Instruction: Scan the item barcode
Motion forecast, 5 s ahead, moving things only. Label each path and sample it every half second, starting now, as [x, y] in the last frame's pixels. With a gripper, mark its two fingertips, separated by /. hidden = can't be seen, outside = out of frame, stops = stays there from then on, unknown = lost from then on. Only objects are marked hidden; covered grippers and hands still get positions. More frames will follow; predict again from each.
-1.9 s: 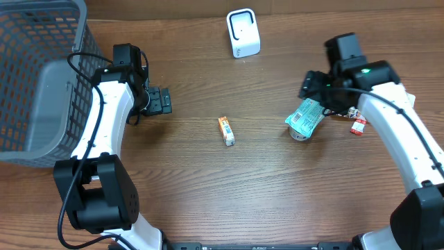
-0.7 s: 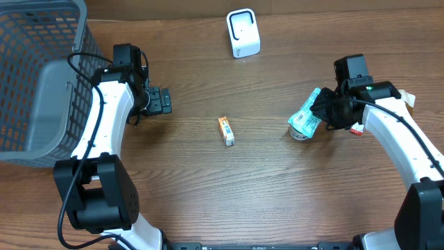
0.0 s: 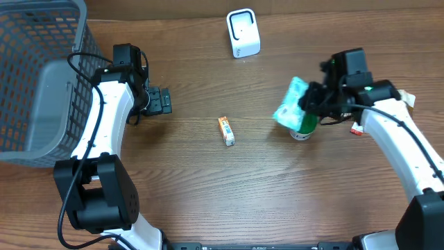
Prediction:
teal packet: [292, 104] [263, 123] [261, 132] stops
robot's right gripper: [299, 103]/[299, 103] [268, 119]/[269, 119] [258, 129]/[269, 126] [254, 118]/[265, 116] [262, 127]/[265, 127] [265, 130]/[268, 130] [261, 128]/[266, 128] [254, 123]/[260, 122] [264, 123]/[273, 122] [260, 126]/[270, 125] [257, 129]/[270, 128]

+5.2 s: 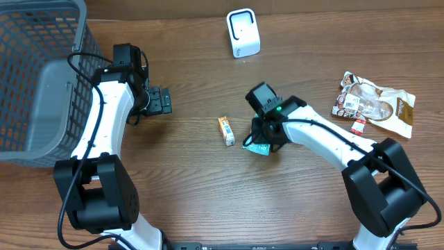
robot's right gripper: [259, 137]/[271, 137] [262, 139]/[273, 138] [255, 135]/[267, 134] [253, 138]/[263, 137] [258, 140]/[264, 139] [256, 141]/[266, 140] [254, 142]/[267, 141] [246, 131]/[266, 129] [260, 127]/[281, 126] [260, 132]/[279, 132] [253, 134]/[272, 134]

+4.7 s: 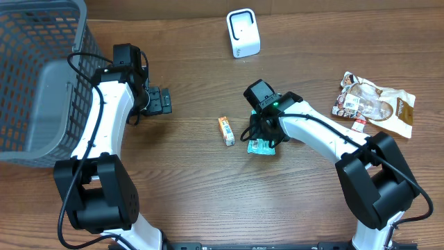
robot's right gripper: [256, 133]/[275, 134] [249, 133]/[268, 133] [250, 132]/[269, 132] [239, 132]/[256, 131] [255, 112]/[276, 113] [294, 96]/[327, 106] [297, 112]/[323, 125] [292, 115]/[315, 127] [295, 122]/[317, 129] [295, 135]/[324, 134] [298, 130]/[319, 134]

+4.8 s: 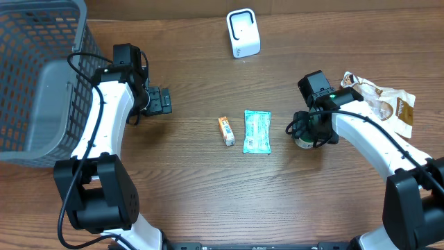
small jar with green lid: [307, 133] [302, 134] [296, 135] stops
robot's right gripper: [298, 133]/[321, 136] [294, 132]/[316, 134] [284, 139]/[307, 135] [277, 118]/[313, 115] [275, 114]/[310, 111] [277, 128]/[312, 126] [277, 129]/[311, 128] [280, 131]/[312, 129] [279, 134]/[310, 132] stops

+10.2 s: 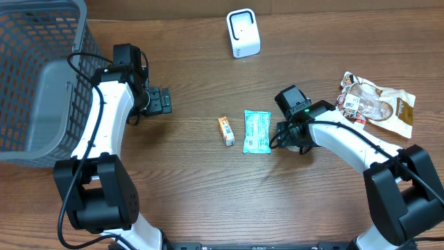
small jar with green lid: [296, 136] [296, 136] [296, 136] [296, 136] hidden hidden [297, 23] hidden hidden hidden hidden
robot's right gripper: [285, 139]/[310, 138] [285, 139]/[310, 138] [284, 139]/[311, 138] [284, 139]/[309, 138] [289, 142]/[310, 141] [282, 67]/[309, 65] [270, 16]/[298, 14] [238, 3]/[261, 1] [226, 1]/outside [233, 1]/[252, 0] outside

